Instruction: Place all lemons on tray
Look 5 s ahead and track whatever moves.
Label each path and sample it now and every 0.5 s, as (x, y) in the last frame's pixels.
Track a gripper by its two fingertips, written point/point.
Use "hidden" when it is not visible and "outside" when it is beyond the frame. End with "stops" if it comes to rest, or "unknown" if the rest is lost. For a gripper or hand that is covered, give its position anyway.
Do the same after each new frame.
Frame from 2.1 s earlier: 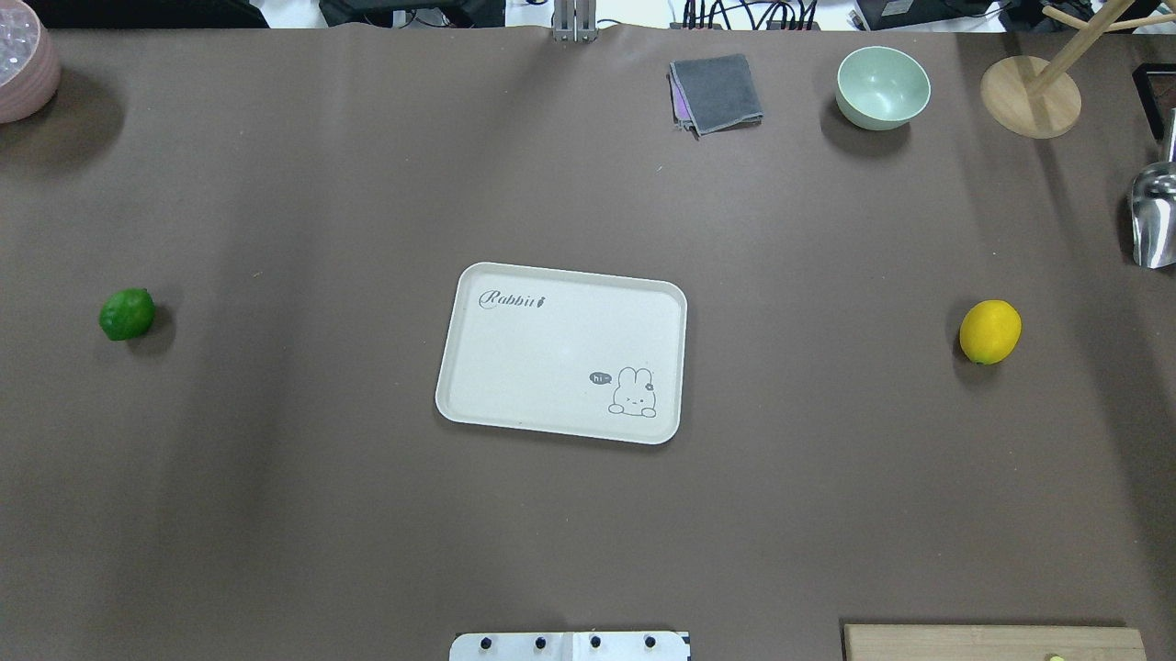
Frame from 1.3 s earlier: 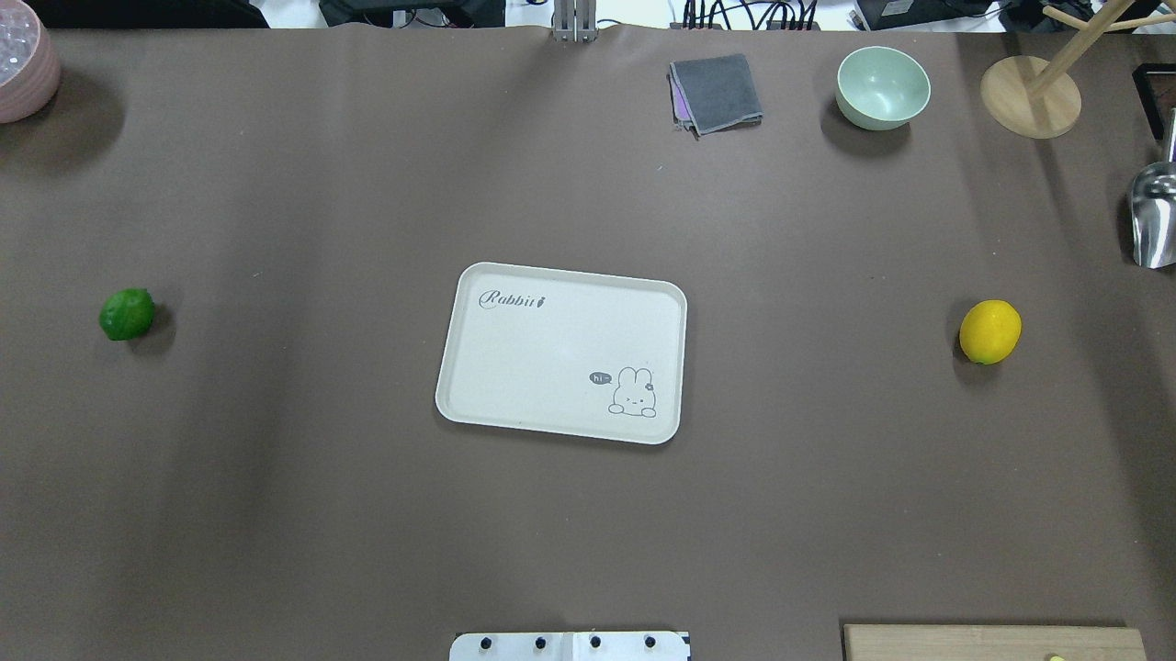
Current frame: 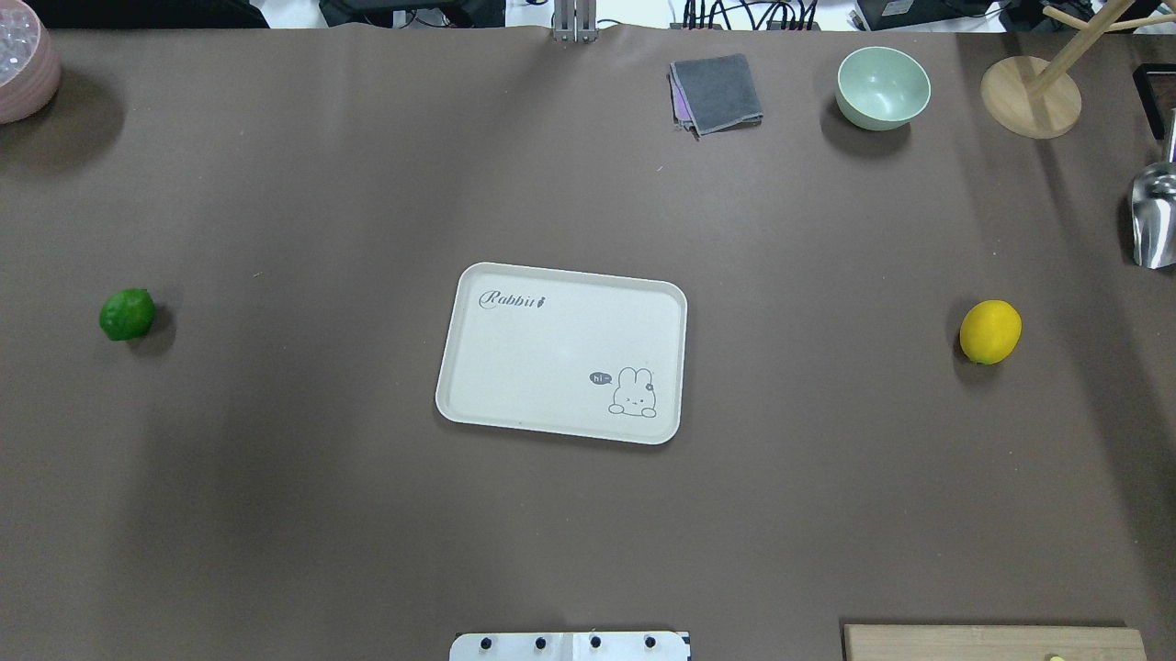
green lime: (127, 314) (127, 314) (127, 314) (127, 314) (124, 315) (125, 316) (79, 269) (115, 214) (186, 160) (393, 214) (438, 252)
yellow lemon: (990, 332) (990, 332) (990, 332) (990, 332) (990, 332) (990, 332) (990, 332) (990, 317) (989, 296) (842, 267) (755, 279)
robot's left gripper: outside outside/(64, 297) (47, 308)/(119, 306) (67, 310)/(135, 308) (87, 318)/(146, 314) (104, 320)/(142, 318) (65, 285)/(105, 284) (11, 183)/(58, 185) (162, 168)/(210, 164) (384, 223)/(427, 215) (452, 261)/(492, 255)
robot's right gripper: outside outside (1072, 257)/(1147, 277) (996, 279)/(1067, 296) (971, 304)/(1041, 317) (964, 318)/(1034, 329) (963, 329)/(1030, 339) (965, 331)/(1015, 338) (953, 292)/(1000, 301) (813, 259)/(859, 266) (689, 282)/(735, 286)

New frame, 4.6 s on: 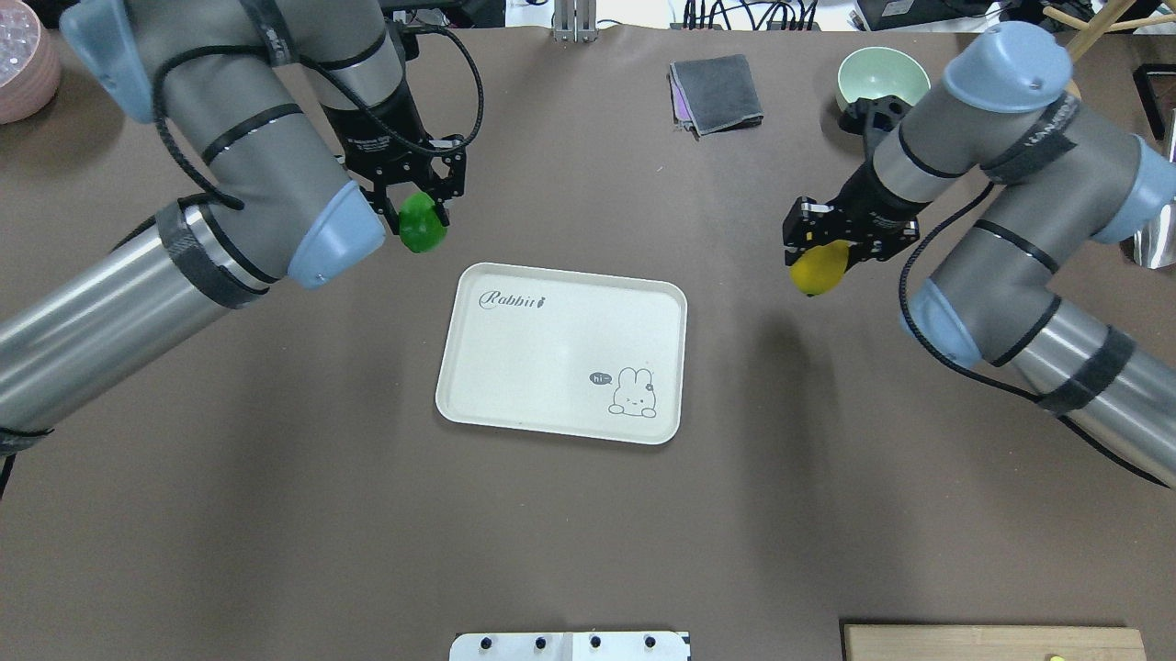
green lime: (423, 222) (441, 257) (460, 293) (472, 322) (480, 342) stops
yellow lemon: (821, 263) (744, 282) (667, 301) (636, 310) stops
robot's left gripper: (400, 229)/(443, 222) (454, 265)/(494, 259) (440, 290)/(479, 285) (461, 340)/(499, 335) (461, 345)/(500, 340) (429, 313)/(499, 303) (288, 245)/(365, 244) (147, 230)/(228, 234) (5, 213)/(91, 222) outside outside
robot's right gripper: (790, 261)/(836, 268) (678, 284)/(724, 289) (626, 297)/(673, 302) (619, 310)/(665, 315) (612, 300)/(678, 309) (710, 214)/(775, 232) (927, 143)/(994, 160) (1119, 158)/outside outside outside outside

